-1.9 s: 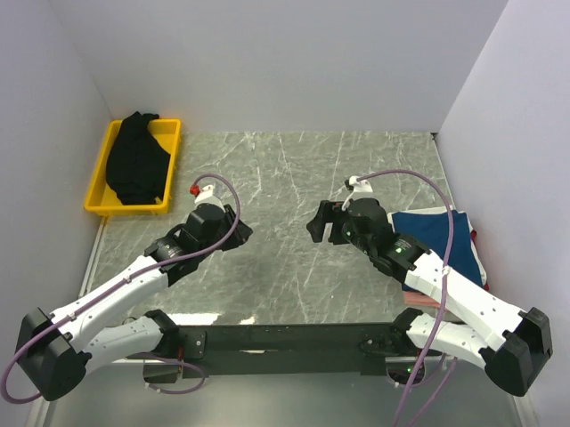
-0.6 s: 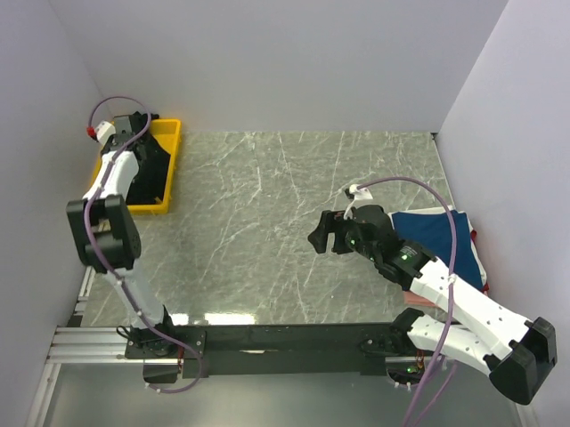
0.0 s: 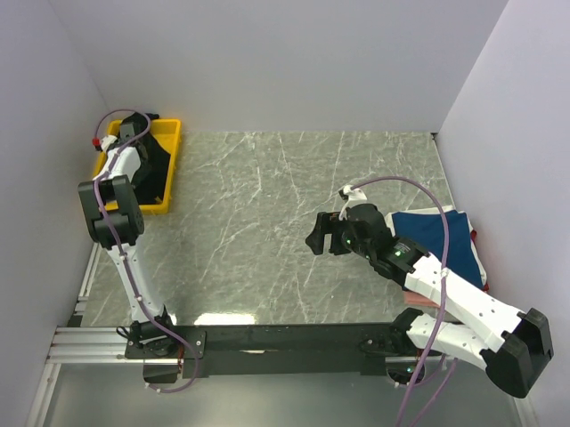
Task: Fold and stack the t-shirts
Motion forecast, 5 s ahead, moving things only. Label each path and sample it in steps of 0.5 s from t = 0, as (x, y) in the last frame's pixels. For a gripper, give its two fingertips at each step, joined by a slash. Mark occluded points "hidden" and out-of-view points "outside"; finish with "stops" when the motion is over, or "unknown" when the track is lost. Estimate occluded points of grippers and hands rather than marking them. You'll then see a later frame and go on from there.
black t-shirt: (137, 162) (140, 160) (146, 122) (212, 174) (251, 215) (257, 222) (257, 222) (257, 222) (267, 214) (274, 202) (284, 157)
robot's left gripper: (134, 187)/(140, 180) (133, 162)/(133, 162) (128, 59)/(128, 59) (211, 78)/(211, 78) (283, 195)/(297, 193) (236, 227)/(245, 224) (246, 278)/(261, 274) (255, 277)/(265, 274) (241, 252)/(241, 252) (204, 211)/(204, 211) (185, 75)/(185, 75)
robot's right gripper: (307, 240)/(331, 237) (306, 240)/(330, 237) (304, 224)/(329, 222) (309, 214)/(333, 213) (312, 225)/(336, 227) (316, 227)/(336, 231) (312, 232)/(327, 236) (315, 226)/(315, 226) (340, 203)/(340, 203) (364, 169)/(364, 169) (402, 74)/(402, 74)

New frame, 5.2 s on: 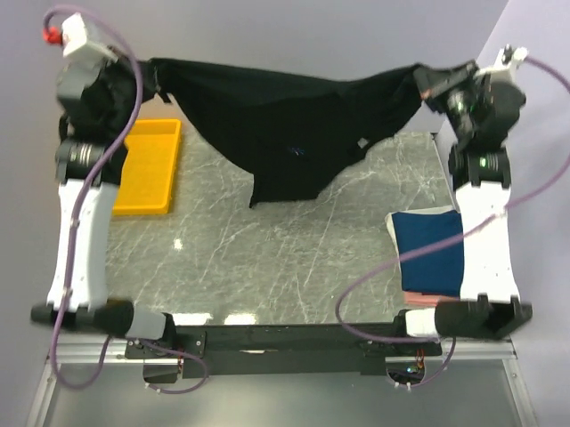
black t-shirt: (289, 122) (279, 164) (275, 204) (274, 207) (274, 207) (274, 202) (268, 211) (267, 213) (267, 213) (268, 212) (270, 205)
robot's left gripper: (155, 64)/(155, 64) (193, 232)/(201, 227) (183, 255)/(194, 241) (190, 274)/(195, 265) (194, 275)/(200, 267) (190, 255)/(190, 255) (176, 258)/(182, 245) (186, 285)/(192, 273) (188, 300)/(196, 287) (192, 294)/(192, 293) (174, 246)/(174, 246)
robot's right gripper: (416, 70)/(416, 70) (368, 229)/(368, 229) (367, 233)/(367, 233) (367, 228)/(367, 228) (366, 228)/(366, 228) (369, 219)/(369, 219) (371, 218)/(371, 218) (370, 220)/(370, 220) stops

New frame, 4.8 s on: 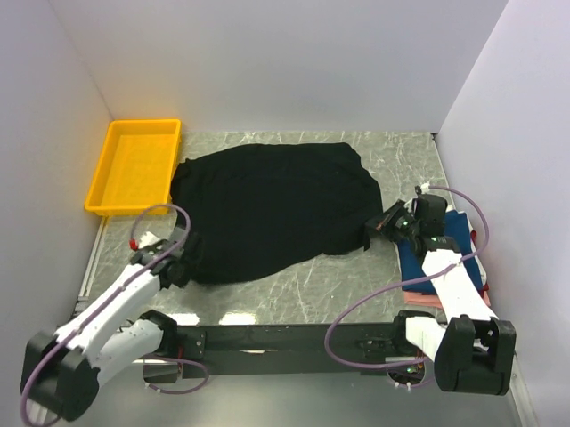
black t-shirt: (270, 209) (270, 201) (283, 192) (276, 180) (283, 165) (292, 65) (279, 153) (279, 195) (280, 202) stops
robot's left gripper: (189, 273)/(189, 273) (159, 234)/(159, 234) (127, 171)/(127, 171) (79, 129)/(79, 129) (158, 42)/(158, 42) (128, 21)/(128, 21) (167, 161)/(167, 161) (168, 238)/(168, 238) (161, 253)/(161, 253) (158, 251)/(158, 251) (165, 240)/(165, 240)
robot's right gripper: (366, 222)/(366, 222) (372, 223)/(372, 223) (403, 153)/(403, 153) (449, 106)/(449, 106) (408, 31)/(408, 31) (422, 6)/(422, 6) (370, 170)/(370, 170) (360, 242)/(360, 242) (364, 259)/(364, 259) (363, 274)/(363, 274) (365, 261)/(365, 261)

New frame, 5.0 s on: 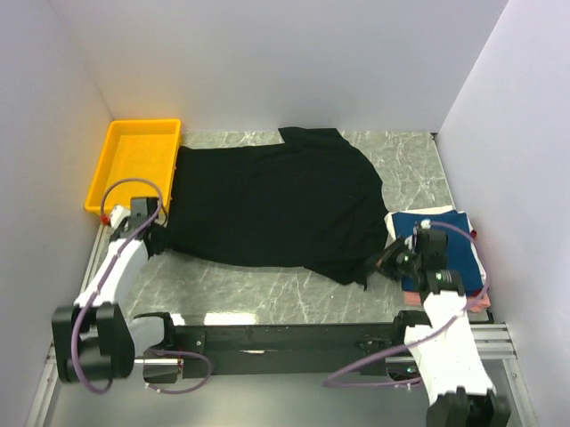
black t-shirt: (281, 204) (278, 191) stops
robot's left gripper: (165, 240)/(165, 240) (172, 217)/(172, 217) (172, 217)/(172, 217) (172, 212)/(172, 211) (173, 206)/(175, 204) (170, 203)/(177, 191) (175, 228)/(181, 215) stops
robot's right gripper: (365, 261)/(365, 261) (364, 220)/(364, 220) (360, 201)/(360, 201) (357, 204)/(357, 204) (358, 204)/(358, 204) (357, 196)/(362, 202) (346, 224)/(353, 230) (339, 226)/(345, 231) (333, 202)/(333, 202) (321, 180)/(326, 184) (318, 177)/(325, 182)

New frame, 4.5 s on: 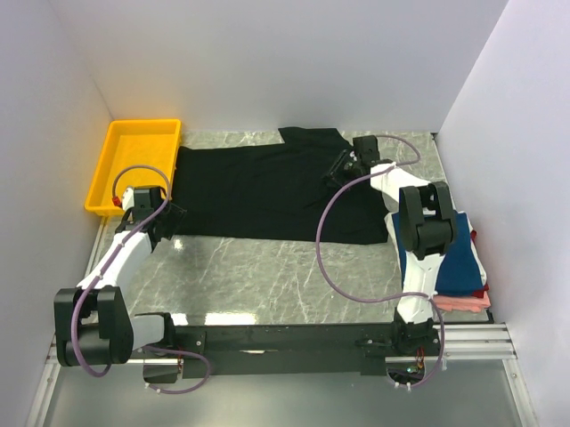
robot's left gripper: (176, 225)/(183, 213) (177, 225)/(184, 213) (178, 226)/(185, 214) (178, 225)/(185, 213) (177, 235)/(184, 222) (172, 247)/(179, 231) (170, 243)/(177, 228) stops
robot's right gripper: (320, 179)/(326, 184) (319, 179)/(326, 184) (336, 189)/(337, 190) (315, 190)/(315, 190) (309, 189)/(315, 192) (338, 203)/(345, 208) (364, 232)/(370, 239) (385, 232)/(391, 239) (391, 232)/(397, 240) (377, 232)/(384, 239) (377, 235)/(383, 242)

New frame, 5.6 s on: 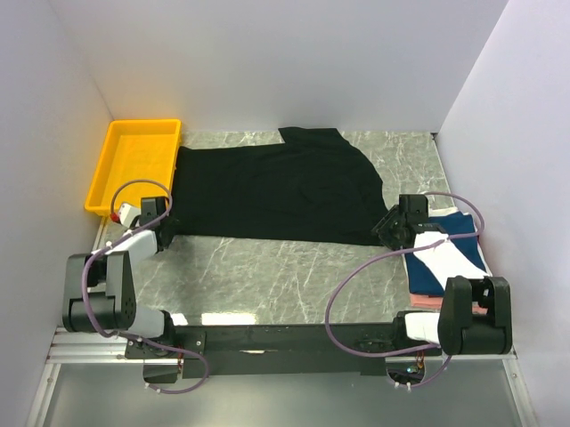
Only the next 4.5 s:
black t-shirt: (278, 189) (278, 189) (278, 197) (279, 211) (282, 221) (283, 228) stops
robot's left gripper: (167, 237)/(172, 226) (170, 232)/(170, 232) (168, 236)/(168, 236) (160, 254)/(160, 254) (157, 276)/(160, 256) (153, 225)/(163, 206) (174, 184)/(185, 174) (180, 178)/(189, 171) (182, 181)/(186, 178) (183, 180)/(183, 180)
robot's right gripper: (372, 232)/(381, 240) (368, 235)/(376, 243) (377, 238)/(377, 238) (386, 244)/(386, 244) (382, 253)/(396, 271) (372, 210)/(387, 224) (356, 152)/(368, 160) (348, 138)/(358, 145) (343, 148)/(352, 154) (342, 143)/(349, 151)

